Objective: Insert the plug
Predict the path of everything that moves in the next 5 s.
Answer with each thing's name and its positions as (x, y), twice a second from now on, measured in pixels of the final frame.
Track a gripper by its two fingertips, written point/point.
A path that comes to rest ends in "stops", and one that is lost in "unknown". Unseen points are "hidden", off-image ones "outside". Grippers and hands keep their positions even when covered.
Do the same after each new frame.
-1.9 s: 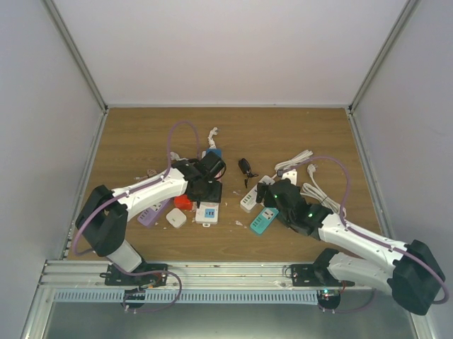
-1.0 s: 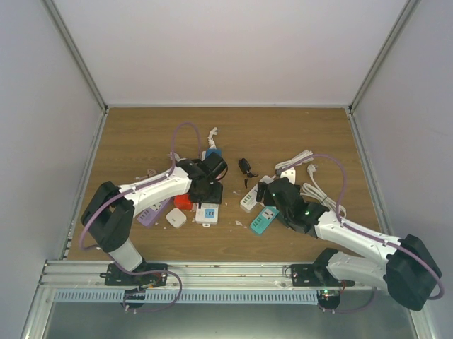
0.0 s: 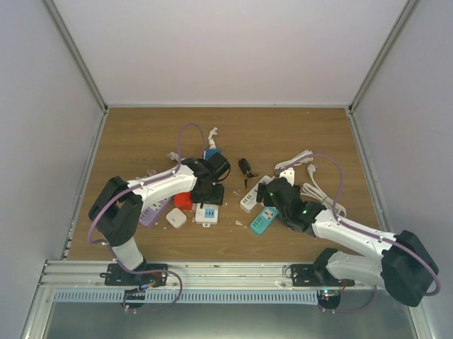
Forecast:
dark green cube adapter: (286, 218) (286, 218) (286, 218) (286, 218) (286, 218) (286, 218) (285, 209) (282, 194) (254, 162) (243, 146) (239, 149)
robot's left gripper: (203, 201)/(219, 202) (201, 197)/(217, 199) (200, 200)/(216, 202) (197, 197)/(219, 200) (201, 174)/(226, 177) (207, 163)/(229, 176) (212, 165)/(232, 180) (217, 167)/(237, 179) (225, 161)/(241, 166) (226, 150)/(230, 149) (233, 153)/(233, 148)
robot's right gripper: (260, 184)/(286, 185) (260, 183)/(286, 185) (260, 183)/(286, 185) (261, 183)/(287, 184) (262, 180)/(289, 183) (285, 205)/(306, 215) (287, 211)/(302, 221) (285, 193)/(299, 203) (255, 157)/(266, 159) (246, 141)/(250, 141) (243, 144)/(244, 143)

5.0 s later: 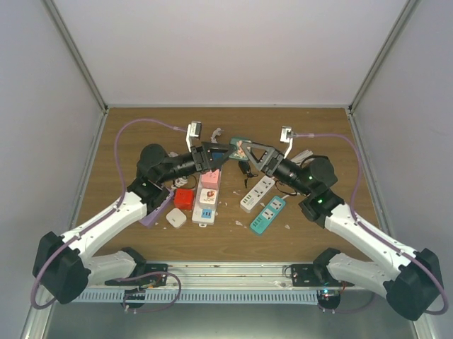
dark green cube adapter: (239, 149) (231, 155) (228, 165) (228, 176) (228, 177) (229, 173) (262, 166) (270, 177) stops
robot's left gripper: (233, 153)/(233, 148) (229, 156)/(230, 151) (219, 168)/(225, 165) (220, 179)/(226, 177) (219, 179)/(226, 177) (213, 175)/(225, 173) (197, 165)/(214, 165) (193, 167)/(211, 169) stops
robot's right gripper: (243, 144)/(244, 143) (241, 149)/(247, 149) (241, 170)/(259, 151) (223, 187)/(236, 161) (222, 185)/(229, 169) (227, 182)/(235, 166) (260, 171)/(271, 161) (269, 179)/(277, 172) (269, 177)/(278, 170) (267, 180)/(276, 173) (266, 180)/(275, 171)

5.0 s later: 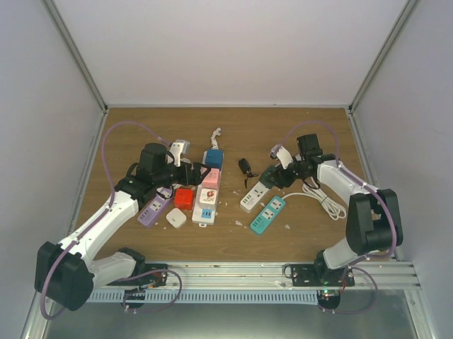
robot's right gripper: (266, 180)/(275, 171) (266, 181)/(274, 172) (265, 180)/(274, 172) (267, 183)/(276, 174) (267, 184)/(276, 175) (266, 178)/(276, 169) (266, 178)/(278, 167) (265, 168)/(283, 154) (243, 155)/(260, 148) (239, 164)/(251, 159) (240, 165)/(246, 163)

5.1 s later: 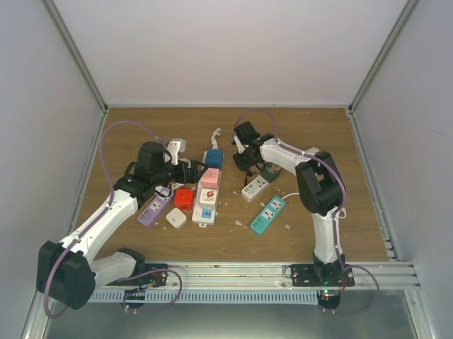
black plug adapter with cord: (244, 165) (230, 152) (217, 153) (210, 152) (208, 155) (209, 155) (209, 155) (209, 156) (209, 156) (211, 162) (212, 162)
robot's left gripper: (187, 164)/(207, 166) (189, 161)/(207, 164) (195, 146)/(208, 143) (200, 150)/(208, 142) (202, 152)/(206, 146) (206, 153)/(208, 150) (204, 152)/(207, 150) (200, 146)/(203, 147) (201, 149)/(205, 151) (207, 157)/(210, 159) (210, 158)/(214, 161)
robot's right gripper: (239, 164)/(245, 161) (230, 140)/(236, 137) (212, 157)/(217, 150) (205, 155)/(210, 148) (205, 158)/(208, 154) (206, 157)/(211, 151) (204, 168)/(218, 147) (219, 178)/(231, 150) (217, 175)/(226, 149) (216, 170)/(221, 152) (215, 167)/(218, 156)

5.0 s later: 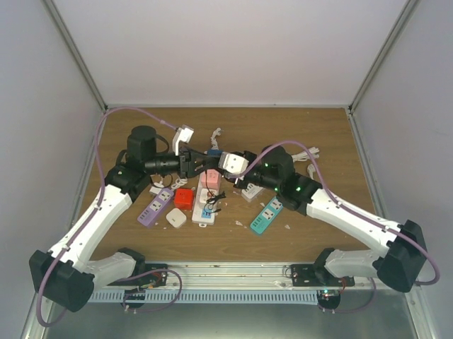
black plug adapter with cord: (212, 162) (220, 159) (238, 169) (249, 179) (255, 183) (259, 181) stops
robot's left gripper: (210, 158)/(215, 162) (220, 158)/(222, 160) (235, 162)/(239, 164) (248, 187)/(253, 191) (255, 179)/(259, 183) (258, 178)/(263, 182) (260, 179)/(264, 183) (260, 179)/(264, 183) (260, 181)/(265, 185) (252, 180)/(267, 192) (230, 151)/(251, 161)
robot's right gripper: (215, 167)/(218, 156) (219, 166)/(228, 151) (255, 173)/(277, 155) (283, 154)/(312, 150) (309, 151)/(338, 158) (311, 152)/(340, 160) (310, 152)/(340, 160) (310, 153)/(340, 161) (310, 153)/(340, 161) (311, 151)/(342, 160) (288, 151)/(317, 156)

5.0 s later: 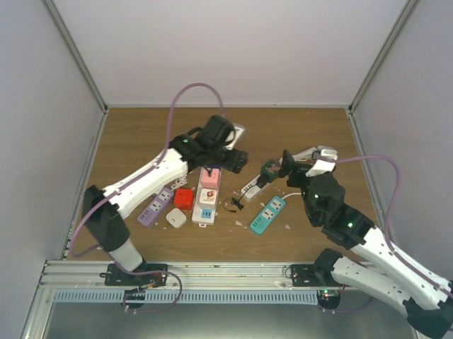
red cube adapter: (183, 199) (183, 199) (183, 199) (183, 199) (183, 198) (195, 187) (219, 165) (227, 173) (223, 176) stops
robot's left gripper: (226, 151)/(247, 161) (166, 172)/(187, 170) (173, 187)/(189, 186) (175, 191)/(194, 192) (177, 193)/(192, 195) (175, 175)/(191, 176) (208, 156)/(219, 159) (222, 169)/(229, 168) (221, 172)/(228, 172) stops
robot's right gripper: (285, 151)/(315, 155) (247, 156)/(274, 155) (243, 159)/(269, 160) (244, 159)/(270, 161) (245, 160)/(272, 162) (255, 175)/(281, 178) (247, 173)/(271, 156) (228, 187)/(242, 158) (221, 191)/(229, 164) (216, 186)/(223, 164) (217, 185)/(224, 167)

